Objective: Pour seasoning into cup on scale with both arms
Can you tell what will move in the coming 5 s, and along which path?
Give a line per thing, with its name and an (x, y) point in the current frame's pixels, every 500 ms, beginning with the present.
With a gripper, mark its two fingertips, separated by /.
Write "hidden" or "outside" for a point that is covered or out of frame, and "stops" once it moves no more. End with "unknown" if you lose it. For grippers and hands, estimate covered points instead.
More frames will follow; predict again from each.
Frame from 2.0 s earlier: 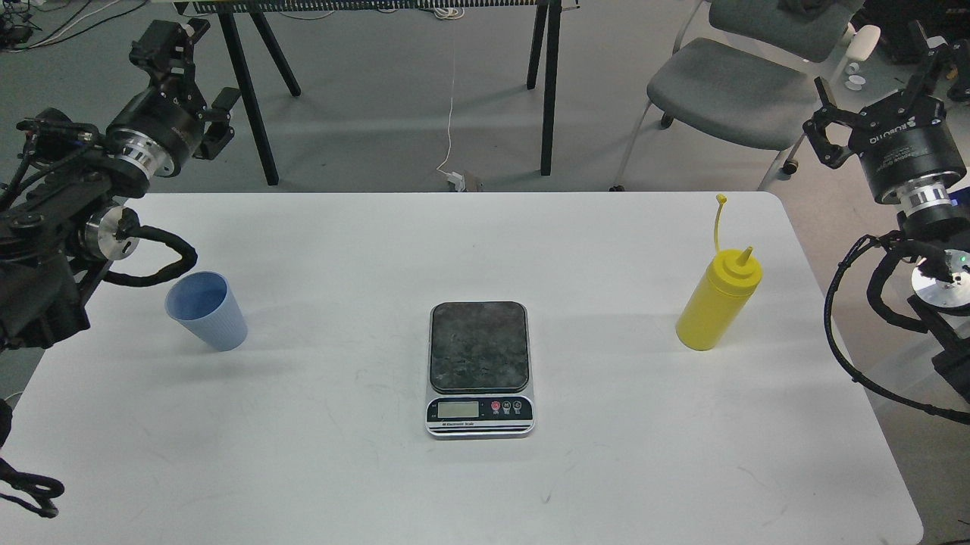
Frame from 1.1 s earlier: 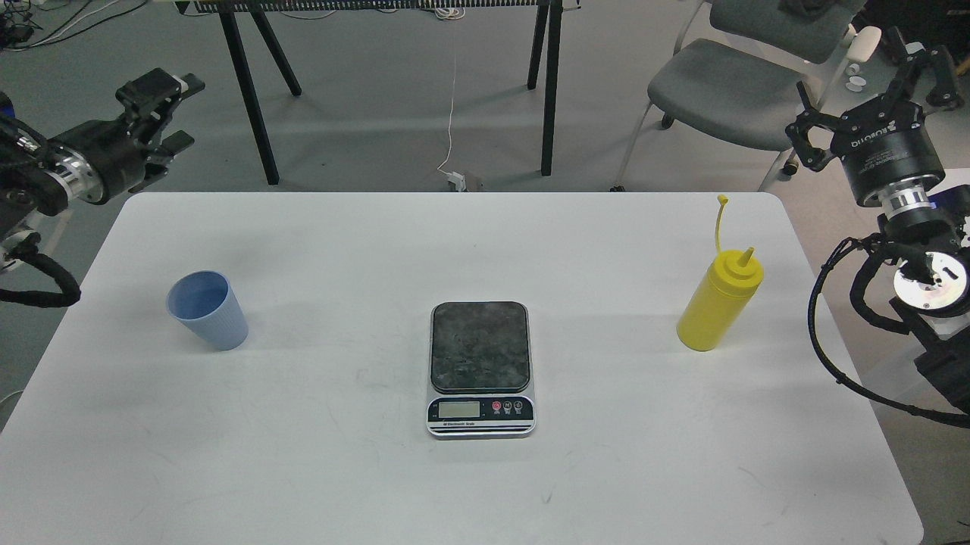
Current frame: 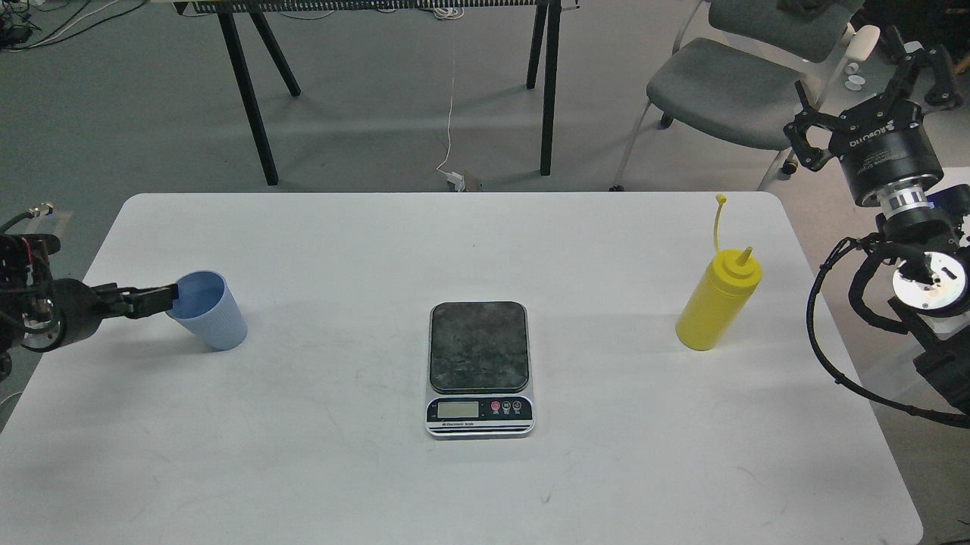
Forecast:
blue plastic cup: (206, 310) (199, 303) (199, 300) (270, 295) (368, 287) (466, 280) (476, 307) (476, 315) (487, 312) stops
robot's left gripper: (173, 295)/(117, 293) (172, 293)/(165, 292) (164, 284)/(164, 284) (206, 240)/(206, 240) (381, 217)/(381, 217) (458, 250)/(458, 250) (464, 277)/(464, 277) (466, 287)/(461, 283) (470, 282)/(459, 274) (390, 12)/(377, 52) outside/(201, 52)
robot's right gripper: (890, 30)/(804, 77) (888, 31)/(802, 79) (889, 31)/(803, 78) (891, 32)/(805, 79) (892, 33)/(806, 80) (890, 37)/(805, 84) (890, 39)/(805, 85) (887, 40)/(802, 87) (888, 40)/(803, 86) (908, 31)/(819, 77) outside/(935, 157)

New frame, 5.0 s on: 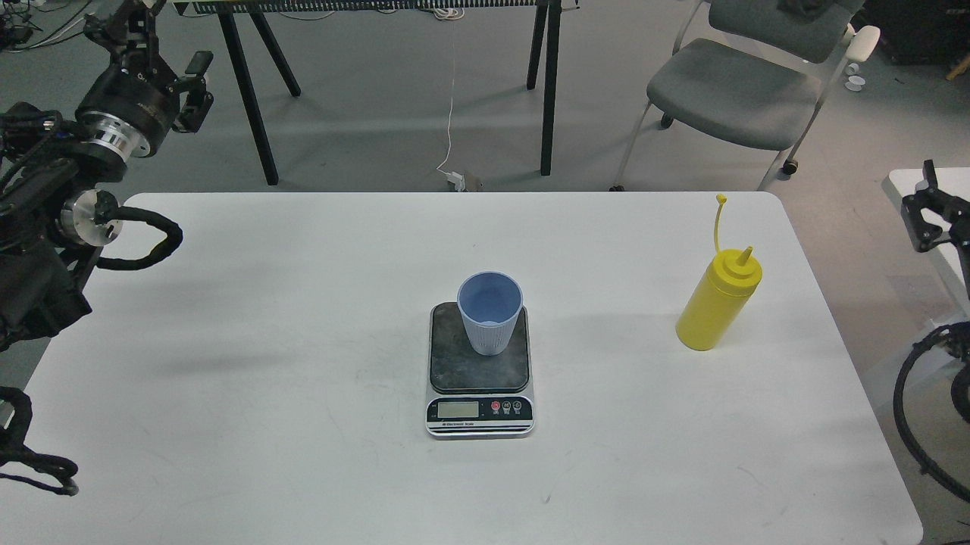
yellow squeeze bottle: (718, 298) (718, 298) (718, 298) (719, 297) (722, 295) (722, 290) (716, 272) (699, 207) (571, 159) (483, 146) (474, 155)
robot's left gripper: outside/(201, 53) (163, 2)/(202, 58) (138, 7)/(179, 63) outside/(135, 33) outside/(124, 33) outside/(132, 36) outside/(133, 36) outside/(132, 31) outside/(151, 32) outside/(171, 36) outside/(173, 37)
robot's right gripper: outside/(934, 167) (902, 298)/(822, 300) (794, 317)/(723, 320) (758, 290)/(690, 295) (764, 274)/(696, 278) (766, 274)/(702, 278) (745, 271)/(727, 272) (702, 170)/(686, 178) (491, 156)/(499, 159) (465, 177)/(475, 169) (457, 189)/(468, 181)

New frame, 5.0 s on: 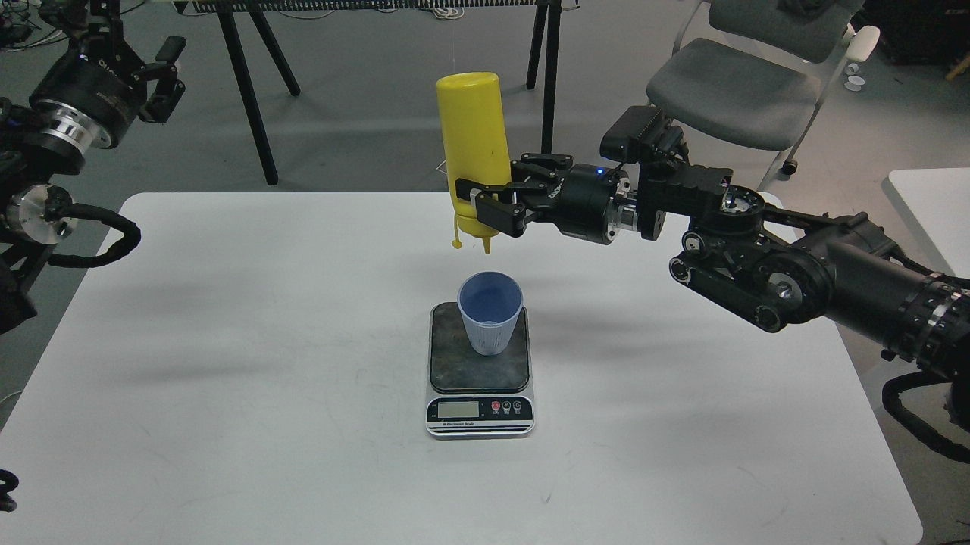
yellow squeeze bottle: (474, 154) (473, 165) (550, 61) (772, 93) (774, 194) (777, 273) (775, 288) (759, 300) (754, 306) stops
robot's left gripper: outside/(173, 37) outside/(172, 36) outside/(174, 36) outside/(198, 45) outside/(202, 56) outside/(203, 57) (179, 11)/(216, 68) (179, 10)/(216, 68) (181, 10)/(218, 68) (179, 6)/(217, 64) (188, 8)/(226, 66)
robot's right gripper: (458, 187)/(468, 178) (455, 194)/(466, 186) (546, 49)/(548, 63) (782, 70)/(759, 81) (774, 189)/(752, 190) (795, 256)/(773, 255) (791, 275)/(770, 274) (790, 280)/(738, 280) (796, 289)/(726, 290) (814, 312)/(742, 313) (905, 307)/(830, 333)

